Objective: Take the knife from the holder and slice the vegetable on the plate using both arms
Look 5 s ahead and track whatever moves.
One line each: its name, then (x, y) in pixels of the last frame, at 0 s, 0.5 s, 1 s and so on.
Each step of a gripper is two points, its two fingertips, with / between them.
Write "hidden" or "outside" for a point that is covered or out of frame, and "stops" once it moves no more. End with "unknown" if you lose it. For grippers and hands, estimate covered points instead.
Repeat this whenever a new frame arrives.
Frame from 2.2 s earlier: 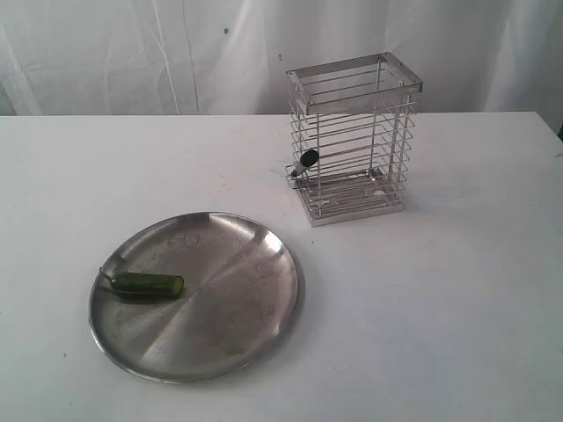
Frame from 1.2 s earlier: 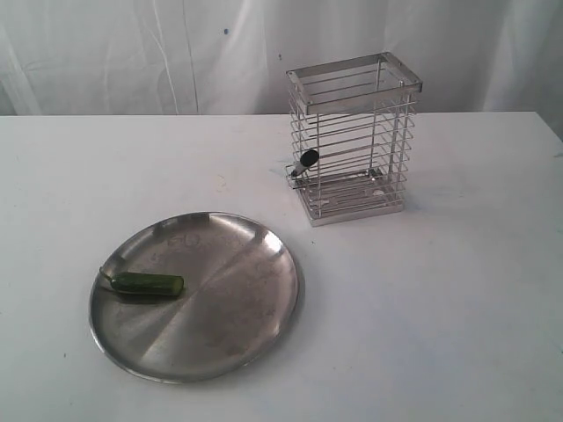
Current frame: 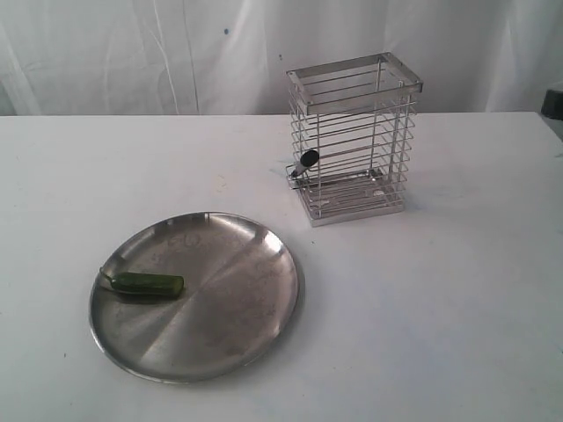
black knife: (302, 166) (302, 166) (302, 166) (302, 166) (302, 166) (302, 166) (296, 165) (288, 158) (295, 133) (312, 105) (310, 124)
wire knife holder: (352, 140) (352, 140) (352, 140) (352, 140) (352, 140) (352, 140) (331, 136) (296, 129) stops
robot's right gripper: outside (418, 147)/(449, 157) (295, 133)/(335, 159) (278, 152)/(315, 175) (288, 162)/(321, 182) (285, 162)/(316, 181) (288, 161)/(314, 177) (291, 148)/(305, 150) (297, 111)/(312, 109) (326, 71)/(344, 69) (329, 78)/(349, 75)

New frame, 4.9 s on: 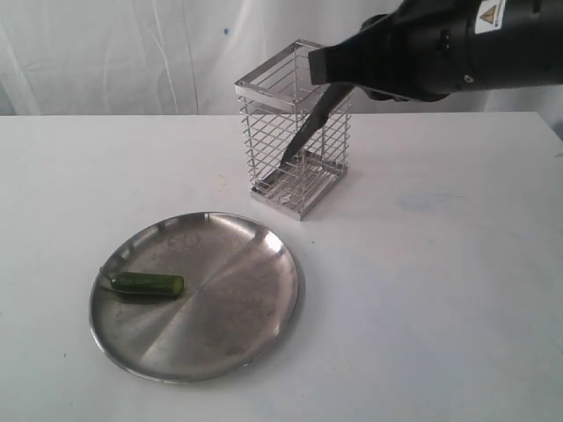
black knife: (323, 108) (257, 186) (202, 182) (152, 156) (122, 128) (99, 109) (101, 116) (144, 191) (145, 186) (140, 159) (158, 125)
robot's left gripper: outside outside outside outside outside (18, 228)/(20, 229) (71, 175)/(85, 174) (57, 167)/(72, 165) (69, 171)/(83, 170) (86, 181)/(100, 182) (38, 108)/(53, 111)
robot's right gripper: (338, 72)/(358, 69) (270, 160)/(291, 150) (227, 155)/(248, 145) (167, 134)/(193, 123) (137, 101)/(166, 92) (112, 74)/(143, 67) (118, 91)/(147, 83) (173, 200)/(197, 189) (160, 180)/(184, 168) (144, 152)/(170, 140) (177, 126)/(200, 117)

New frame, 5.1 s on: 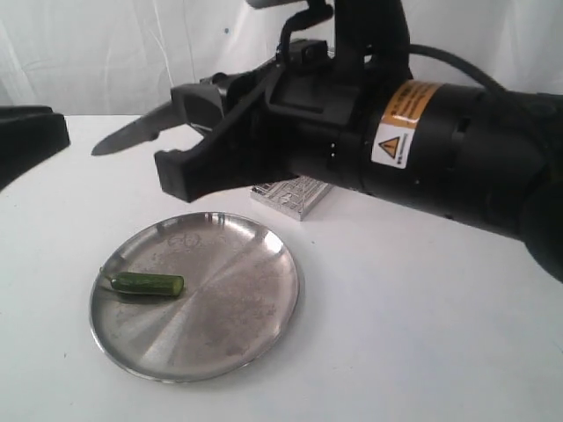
black knife: (162, 119) (132, 125) (111, 157) (127, 153) (165, 111) (181, 103) (194, 97) (194, 97) (197, 103) (212, 135) (227, 166)
green cucumber: (146, 283) (146, 283) (146, 283) (146, 283) (146, 283) (146, 283) (146, 283) (146, 283) (146, 286) (147, 294) (147, 301)
robot's left gripper: (50, 118)/(63, 123) (79, 174)/(94, 177) (78, 158)/(93, 160) (78, 158)/(93, 161) (109, 202)/(127, 217) (127, 250)/(143, 298) (133, 251)/(135, 298) (141, 250)/(139, 294) (155, 268)/(152, 301) (149, 275)/(159, 294) (139, 301)/(166, 301)
robot's right gripper: (176, 103)/(200, 94) (124, 101)/(152, 94) (161, 203)/(186, 191) (166, 210)/(190, 198) (215, 139)/(236, 134) (231, 135)/(253, 130) (232, 135)/(253, 130) (232, 135)/(253, 130) (232, 136)/(253, 130) (232, 136)/(253, 130) (263, 189)/(282, 179)

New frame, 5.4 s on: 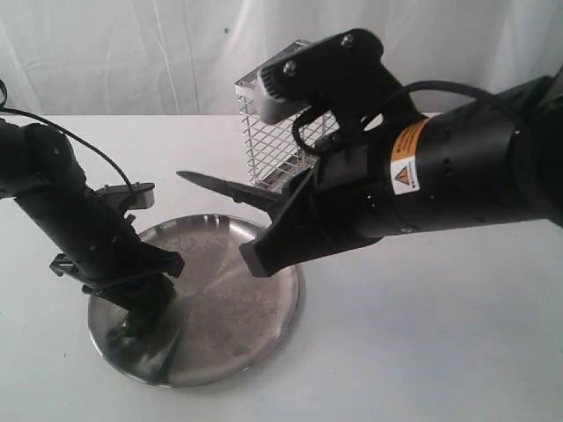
black knife: (239, 192) (209, 241) (193, 272) (190, 284) (187, 289) (183, 294) (183, 294) (185, 292) (186, 290) (189, 289) (185, 295)
robot's left gripper: (139, 307)/(174, 304) (125, 250)/(161, 250) (100, 217)/(137, 216) (107, 220)/(144, 217) (99, 249)/(136, 245) stops
robot's right gripper: (274, 221)/(292, 209) (244, 269)/(259, 257) (219, 293)/(235, 280) (217, 309)/(233, 297) (211, 314)/(227, 302) (216, 330)/(231, 318) (211, 329)/(226, 317) (210, 327)/(225, 315) (217, 330)/(232, 318) (219, 326)/(234, 315) (221, 327)/(236, 315)

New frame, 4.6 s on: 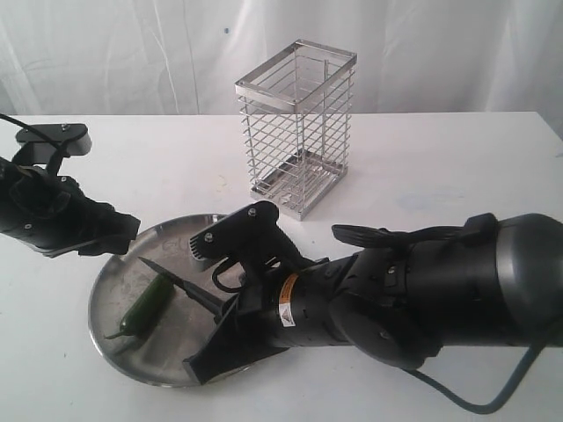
black knife: (189, 288) (184, 296) (180, 294) (191, 287) (190, 287) (186, 290) (188, 295) (190, 296) (193, 299) (197, 302) (200, 305)
robot's left gripper: (100, 246)/(137, 243) (100, 245)/(137, 242) (100, 246)/(137, 243) (100, 246)/(137, 243) (100, 246)/(137, 243) (100, 246)/(137, 243) (108, 232)/(139, 230) (148, 239)/(151, 240) (163, 258)/(166, 259) (167, 276)/(170, 277) (165, 228)/(168, 229)
robot's right gripper: (220, 327)/(235, 316) (216, 333)/(231, 321) (214, 332)/(229, 320) (219, 325)/(234, 313) (224, 329)/(239, 318) (218, 329)/(233, 317) (221, 337)/(236, 325) (224, 340)/(239, 328) (225, 341)/(240, 328) (232, 348)/(247, 336) (233, 349)/(248, 337)

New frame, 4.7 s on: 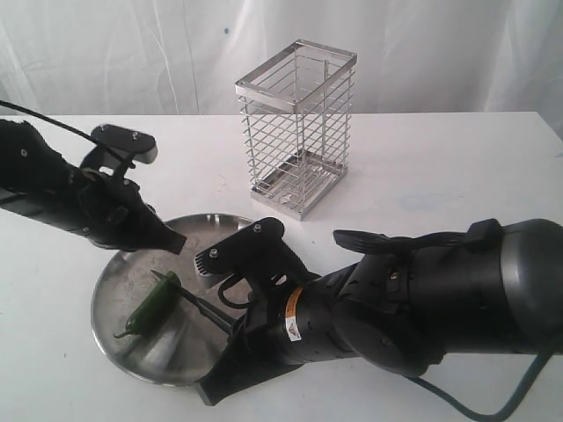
black knife: (199, 303) (200, 307) (201, 310) (201, 312) (201, 313) (202, 313) (204, 314) (204, 314) (205, 315) (206, 312) (214, 318)
robot's left gripper: (166, 239)/(169, 239) (168, 260)/(170, 260) (167, 255)/(170, 255) (162, 262)/(165, 263) (176, 279)/(179, 280) (191, 293)/(193, 294) (193, 290)/(196, 291) (181, 301)/(184, 302) (162, 249)/(164, 250) (131, 308)/(162, 317) (134, 309)/(166, 316)
robot's right gripper: (233, 349)/(248, 337) (235, 352)/(250, 339) (242, 359)/(256, 346) (243, 370)/(257, 357) (241, 368)/(255, 356) (241, 368)/(255, 356) (243, 372)/(257, 360) (242, 371)/(256, 359) (250, 378)/(264, 365) (246, 369)/(260, 356) (269, 387)/(282, 373)

